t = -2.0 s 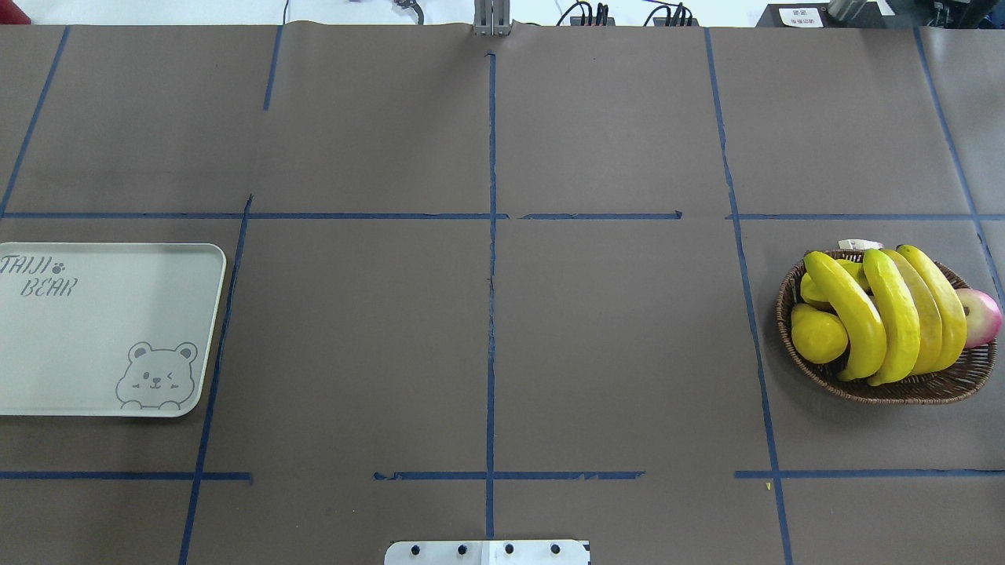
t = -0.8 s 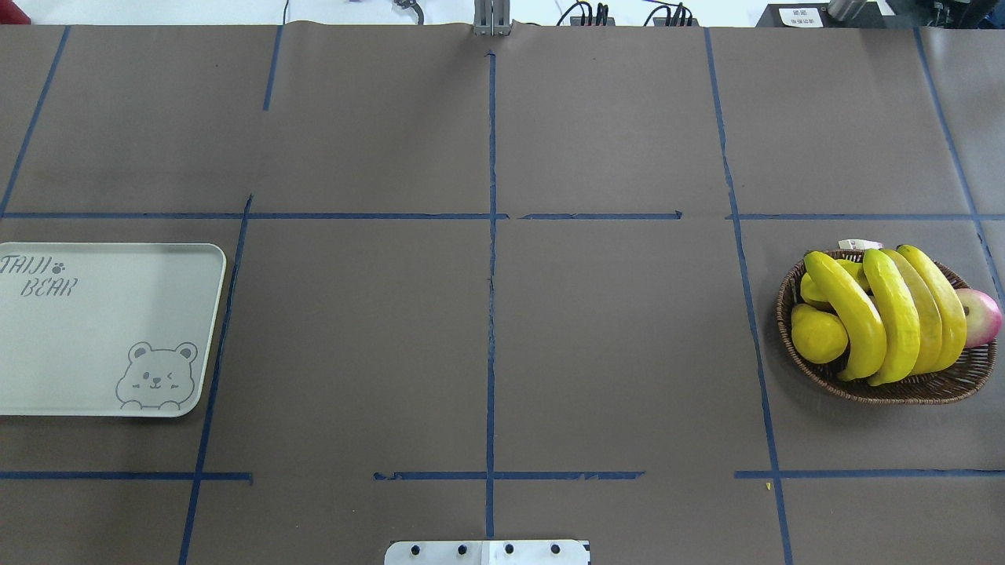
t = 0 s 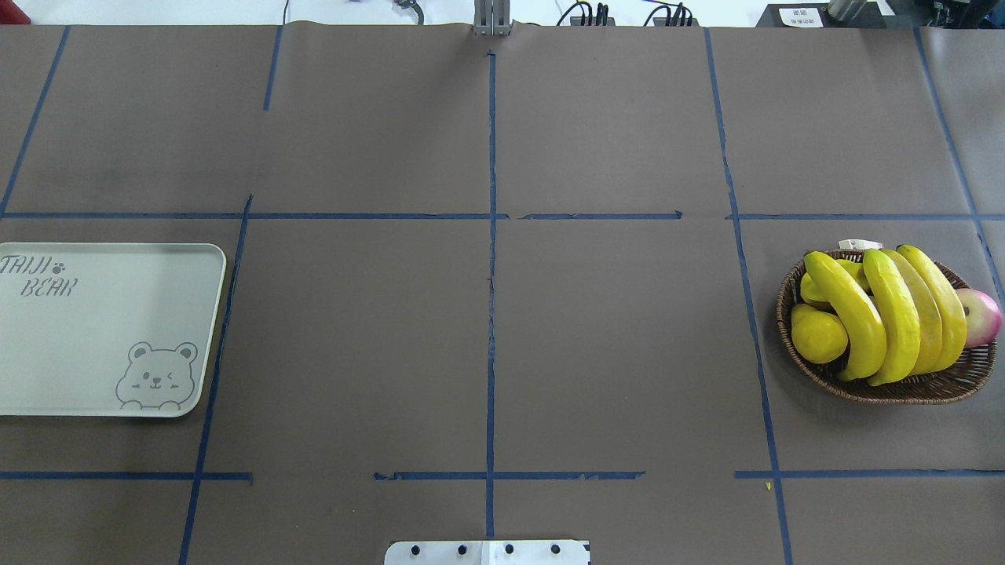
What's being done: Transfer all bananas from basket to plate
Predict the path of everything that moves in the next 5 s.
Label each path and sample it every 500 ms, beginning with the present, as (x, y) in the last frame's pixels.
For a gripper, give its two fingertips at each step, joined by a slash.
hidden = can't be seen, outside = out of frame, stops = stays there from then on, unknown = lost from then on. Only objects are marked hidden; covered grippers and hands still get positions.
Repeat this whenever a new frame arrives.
yellow banana: (854, 312) (854, 312) (854, 312) (854, 312) (854, 312) (854, 312) (854, 312) (854, 312) (854, 312) (850, 308) (835, 294)
robot's right gripper: outside outside (928, 206)/(981, 204) (843, 234)/(896, 237) (822, 266)/(873, 266) (821, 290)/(859, 282) (835, 304)/(873, 293) (835, 313)/(872, 302) (833, 321)/(869, 310) (836, 321)/(864, 313) (843, 310)/(865, 303)

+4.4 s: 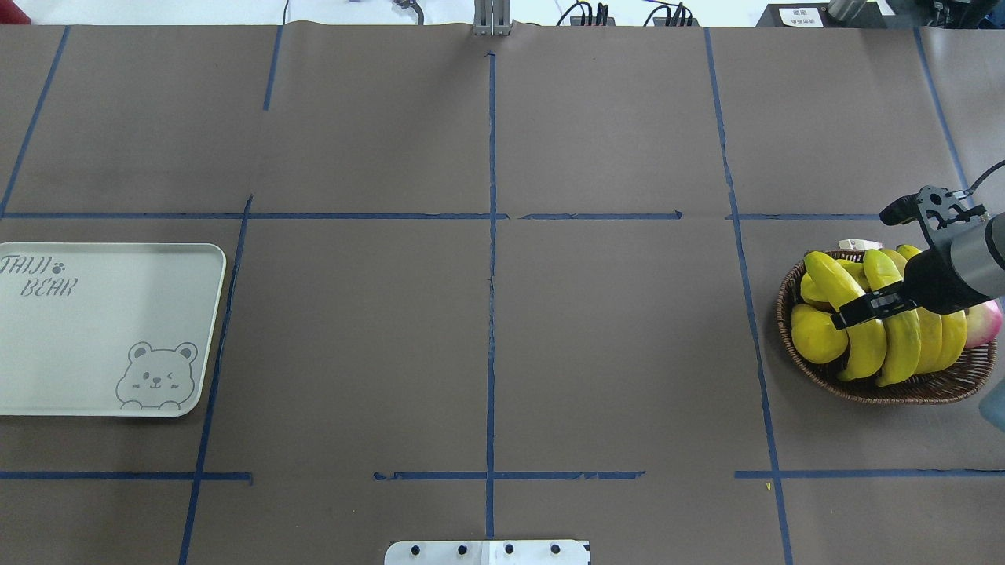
yellow banana: (854, 312) (839, 298) (824, 283) (797, 271) (719, 268) (641, 265) (581, 266) (551, 273) (534, 282) (524, 301) (520, 304)
robot's left gripper: outside outside outside outside outside (70, 177)/(111, 153) (296, 197)/(331, 155) (444, 258)/(478, 213) (485, 281)/(522, 236) (487, 281)/(524, 237) (492, 289)/(530, 246)
robot's right gripper: (834, 322)/(867, 312) (839, 316)/(861, 310) (853, 291)/(874, 286) (765, 272)/(787, 270) (622, 268)/(647, 272) (583, 262)/(608, 268) (566, 265)/(593, 271) (532, 274)/(559, 280) (520, 284)/(548, 288) (510, 303)/(538, 307) (506, 307)/(534, 311)

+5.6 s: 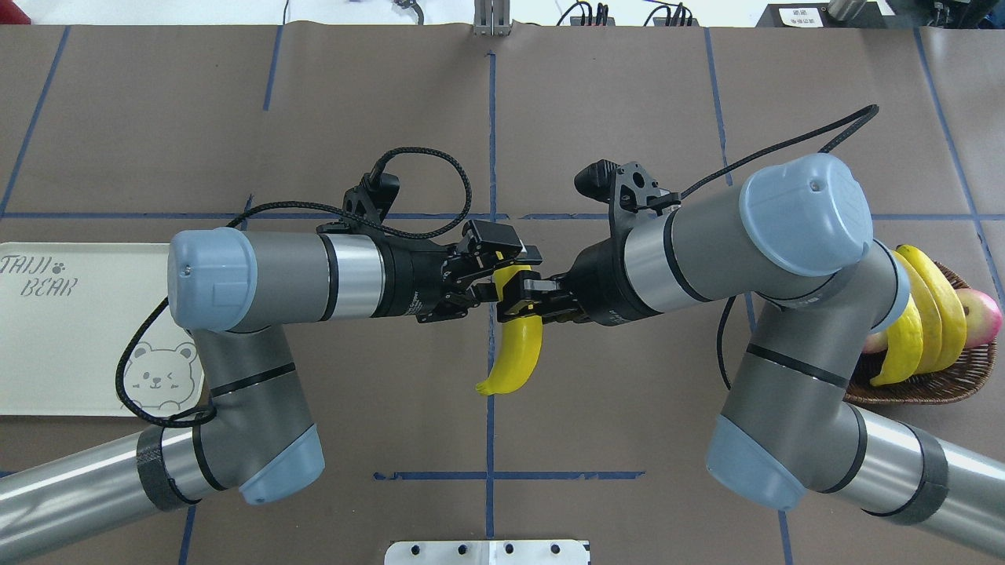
yellow banana: (517, 312) (502, 305) (487, 297) (345, 299) (159, 303) (34, 303) (15, 304) stops
robot's left gripper: (504, 291)/(537, 255) (514, 283)/(530, 265) (498, 272)/(515, 255) (366, 254)/(389, 245) (168, 270)/(195, 266) (40, 269)/(69, 267) (20, 278)/(48, 276) (13, 285)/(40, 283) outside/(51, 283) outside/(69, 258) (47, 238)/(121, 223)
robot's right gripper: (501, 313)/(529, 317) (489, 316)/(540, 322) (486, 310)/(549, 318) (499, 287)/(561, 297) (533, 254)/(593, 267) (610, 228)/(666, 242) (629, 225)/(685, 237) (630, 225)/(686, 237) (632, 225)/(689, 238) (671, 225)/(727, 235) (789, 249)/(846, 249)

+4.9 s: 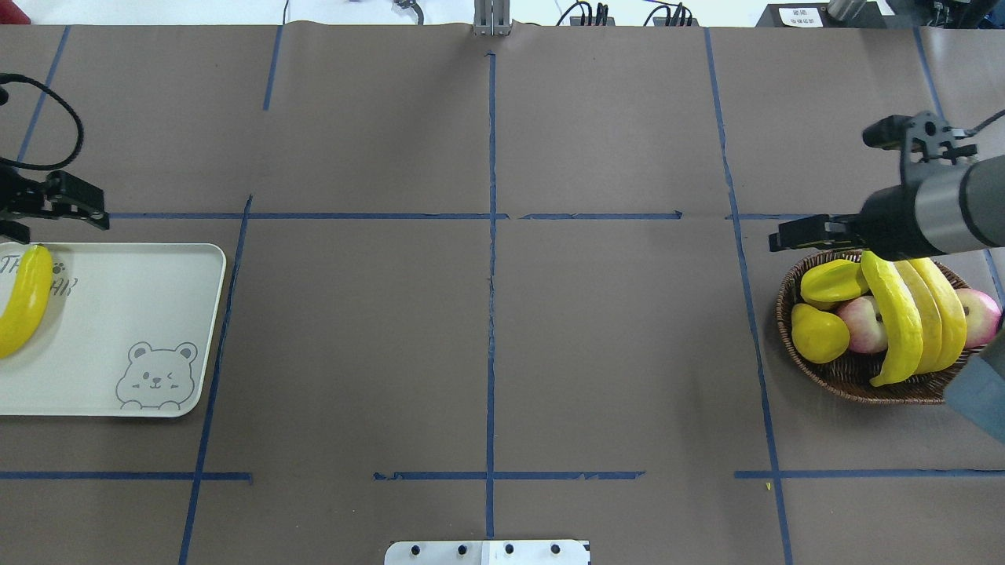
yellow banana: (898, 317) (898, 317) (898, 317) (898, 317) (898, 317) (898, 317) (897, 317) (900, 312) (868, 277) (773, 242) (669, 236)
robot's left gripper: (30, 238)/(103, 226) (170, 275)/(239, 254) (213, 296)/(280, 275) (229, 301)/(295, 277) (238, 299)/(304, 275) (243, 300)/(309, 275) (260, 314)/(326, 288) (264, 316)/(330, 291) (266, 315)/(332, 290) (299, 305)/(364, 280) (379, 276)/(428, 243)
robot's right gripper: (767, 243)/(824, 244) (851, 281)/(912, 280) (866, 300)/(927, 301) (867, 317)/(928, 319) (868, 323)/(927, 325) (876, 328)/(920, 330) (881, 330)/(918, 331) (885, 328)/(908, 330) (884, 293)/(904, 297) (763, 247)/(781, 249) (664, 238)/(684, 242)

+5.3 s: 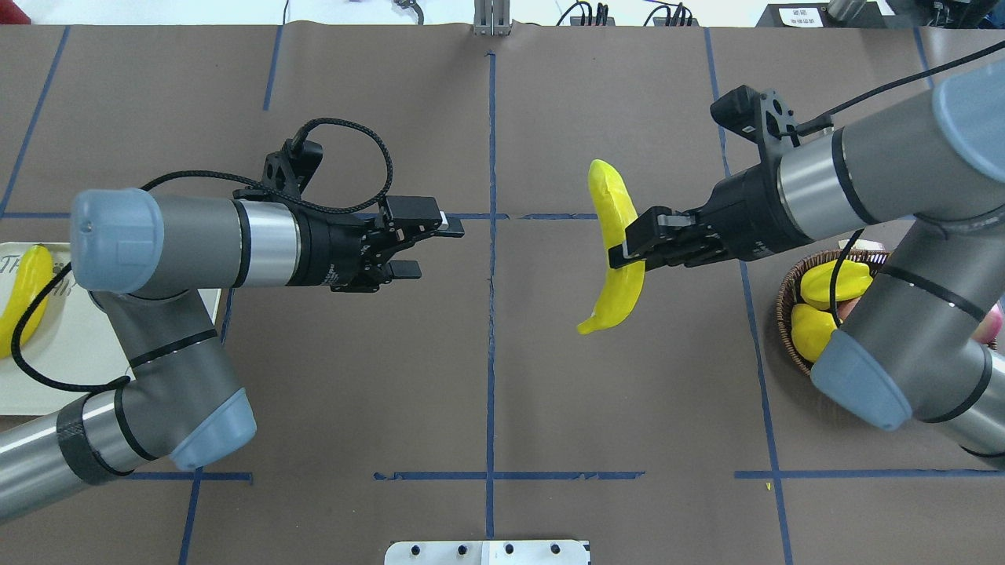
yellow banana: (619, 248) (582, 276) (545, 304) (526, 318) (526, 318) (522, 324) (519, 326) (482, 317) (360, 308) (247, 319) (137, 335)
robot's left gripper: (422, 267)/(461, 229) (458, 258)/(496, 216) (478, 269)/(518, 227) (501, 298)/(542, 259) (511, 305)/(547, 272) (519, 300)/(535, 285) (518, 299)/(534, 285) (478, 289)/(493, 276) (360, 276)/(378, 266) (190, 299)/(212, 293) (84, 317)/(108, 311)
robot's right gripper: (610, 261)/(631, 265) (553, 313)/(574, 314) (522, 335)/(544, 335) (519, 337)/(541, 337) (519, 337)/(541, 337) (517, 336)/(544, 336) (508, 334)/(567, 334) (514, 331)/(573, 331) (568, 308)/(624, 312) (619, 298)/(674, 306) (628, 300)/(683, 307)

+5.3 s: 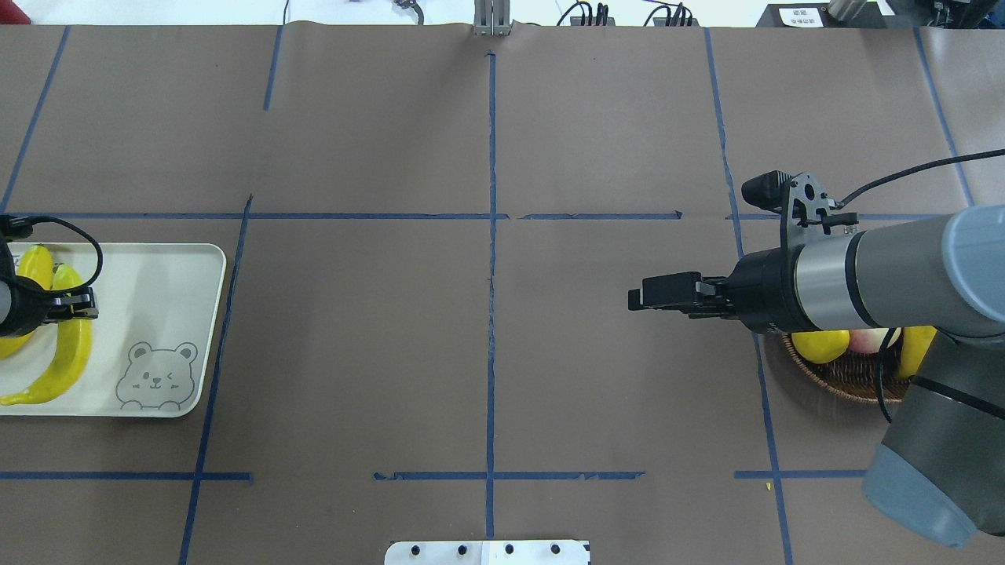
yellow banana: (61, 345) (68, 319) (69, 319) (69, 322) (69, 322) (69, 322) (69, 322) (69, 322) hidden hidden hidden
robot's left gripper: (68, 315)/(92, 310) (73, 295)/(97, 292) (47, 289)/(101, 288) (68, 273)/(130, 269) (156, 253)/(210, 232) (271, 279)/(322, 251) (290, 283)/(341, 255) stops
robot's right gripper: (631, 301)/(686, 308) (634, 302)/(689, 309) (635, 302)/(689, 310) (668, 293)/(722, 302) (793, 297)/(850, 295) (873, 319)/(936, 314) (896, 323)/(958, 319) (897, 327)/(956, 324) (900, 333)/(948, 329) (903, 335)/(947, 330) (912, 332)/(939, 329)

